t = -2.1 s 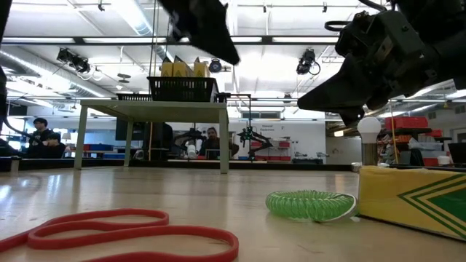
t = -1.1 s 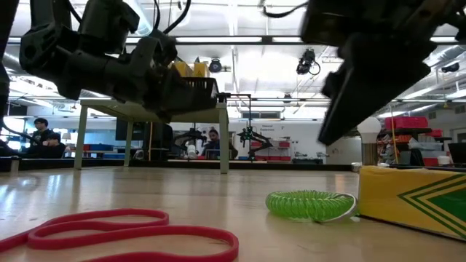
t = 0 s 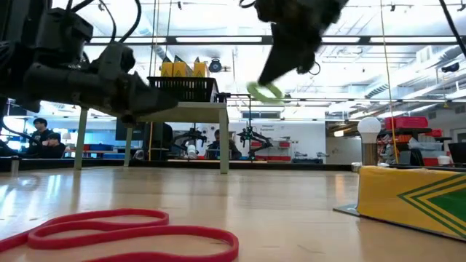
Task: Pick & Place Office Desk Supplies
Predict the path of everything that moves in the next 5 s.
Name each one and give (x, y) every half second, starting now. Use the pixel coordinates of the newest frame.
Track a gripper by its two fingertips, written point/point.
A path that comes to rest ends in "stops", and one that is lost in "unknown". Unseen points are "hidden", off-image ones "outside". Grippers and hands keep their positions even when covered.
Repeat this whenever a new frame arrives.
green spiral wristband with key ring: (265, 92) (233, 72) hidden hidden hidden hidden hidden hidden hidden hidden hidden
large red rubber band: hidden hidden hidden hidden hidden hidden hidden hidden hidden (335, 163) (279, 108)
robot's left gripper: (179, 102)/(179, 102) (186, 102)/(186, 102) (194, 102)/(194, 102) (196, 105)/(196, 105) (195, 109)/(195, 109) (195, 109)/(195, 109) (195, 109)/(195, 109) (195, 109)/(195, 109) (200, 118)/(200, 118) (214, 112)/(215, 110) (228, 96)/(230, 88)
robot's right gripper: (264, 90)/(264, 90) (235, 65)/(236, 65) (213, 85)/(216, 86) (221, 69)/(226, 69) (250, 72)/(250, 73) (312, 101)/(313, 102) (362, 149)/(368, 149) (368, 170)/(374, 171) (370, 175)/(370, 175) (323, 146)/(323, 146) (280, 76)/(280, 76)

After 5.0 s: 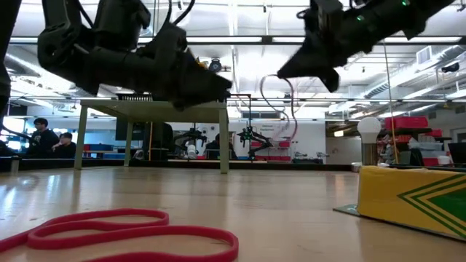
large red rubber band: (279, 108) (231, 83) (218, 80) (188, 35) (166, 38) (159, 68) hidden hidden hidden hidden hidden
robot's left gripper: (228, 96)/(230, 88) (243, 71)/(246, 62) (236, 69)/(236, 69) (195, 18)/(195, 18) (165, 8)/(165, 8) (164, 63)/(164, 63) (150, 89)/(153, 90) (138, 78)/(148, 80) (158, 71)/(159, 70) (162, 66)/(162, 66) (160, 77)/(160, 77)
robot's right gripper: (280, 76)/(280, 76) (240, 42)/(240, 43) (240, 46)/(242, 50) (246, 35)/(248, 39) (247, 45)/(247, 46) (248, 47)/(248, 47) (248, 48)/(249, 48) (248, 47)/(248, 48) (248, 48)/(248, 49) (265, 52)/(266, 53) (391, 53)/(369, 75)

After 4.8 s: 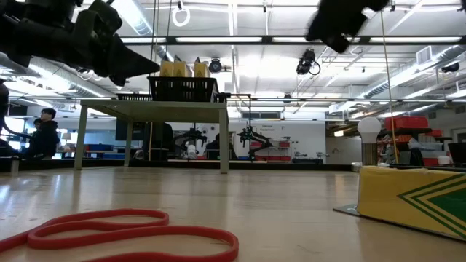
yellow and green crayon box: (415, 202) (415, 202) (414, 203) (293, 119) (222, 98) (210, 106) (206, 98) (201, 83) (183, 41) (162, 10) (162, 29)
robot's left gripper: (160, 67)/(159, 67) (166, 79)/(166, 79) (170, 90)/(170, 89) (174, 82)/(174, 81) (192, 65)/(193, 54) (197, 90)/(208, 69) (193, 90)/(202, 75) (192, 84)/(195, 78) (177, 25)/(179, 19) (133, 9)/(138, 6) (136, 34)/(141, 33)
robot's right gripper: (308, 29)/(305, 35) (430, 144)/(390, 159) (416, 179)/(406, 181) (295, 88)/(295, 88) (228, 69)/(228, 69) (214, 81)/(214, 81) (209, 69)/(209, 69) (207, 63)/(206, 61) (230, 47)/(231, 36) (239, 47)/(239, 46) (238, 46)/(238, 46)

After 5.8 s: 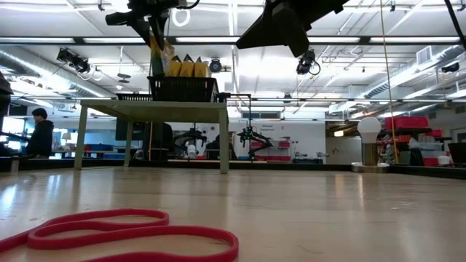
yellow and green crayon box: (162, 60) (162, 65) (162, 71) (163, 73) (164, 74) (166, 74) stops
robot's left gripper: (156, 52)/(162, 51) (160, 56)/(166, 54) (157, 56)/(170, 53) (159, 55)/(166, 53) (163, 53)/(166, 52) (166, 52)/(171, 52) (169, 50)/(177, 48) (181, 28)/(180, 25) (151, 93)/(150, 91) (138, 113)/(122, 104) (124, 166)/(79, 159)
robot's right gripper: (239, 45)/(239, 45) (237, 44)/(237, 44) (236, 44)/(236, 44) (235, 44)/(235, 43) (235, 44)/(235, 43) (234, 43)/(234, 43) (234, 44)/(234, 44) (228, 55)/(228, 55) (266, 102)/(266, 102) (278, 127)/(278, 127) (290, 131)/(290, 131)

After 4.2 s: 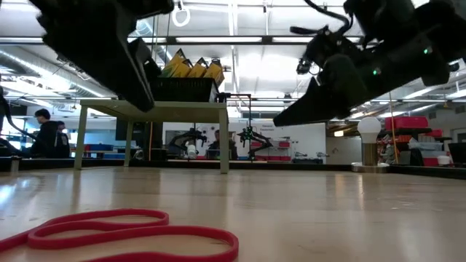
large red rubber band: (116, 237) (116, 237) (116, 237) (114, 237) (130, 174) (149, 73) (149, 37) (145, 48) (156, 73) hidden hidden
robot's left gripper: (146, 106)/(142, 103) (140, 119)/(113, 103) (114, 200)/(72, 208) (112, 227)/(79, 244) (127, 121)/(126, 121) outside outside (151, 17)/(151, 17) (158, 59)/(158, 59) (152, 74)/(152, 74) (154, 83)/(163, 85)
robot's right gripper: (276, 121)/(276, 121) (282, 131)/(282, 131) (290, 127)/(290, 128) (288, 122)/(288, 122) (285, 123)/(285, 123) (275, 125)/(276, 125) (274, 128)/(274, 127) stops

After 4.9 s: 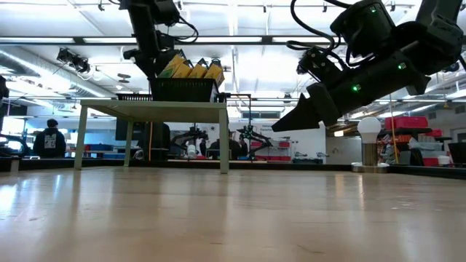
robot's left gripper: (154, 82)/(162, 83) (151, 90)/(155, 90) (156, 95)/(157, 95) (158, 100)/(159, 100) (159, 101)/(160, 101) (158, 99)/(159, 99) (153, 97)/(154, 97) (150, 94)/(150, 94) (157, 71)/(157, 71) (149, 65)/(149, 64) (142, 60)/(142, 60)
robot's right gripper: (273, 129)/(273, 129) (273, 129)/(273, 129) (273, 129)/(273, 129) (273, 129)/(273, 129) (273, 129)/(273, 129) (273, 129)/(273, 129) (272, 129)/(273, 129) (273, 126)/(273, 125) (287, 111)/(287, 111) (308, 93)/(308, 93) (339, 100)/(339, 100)

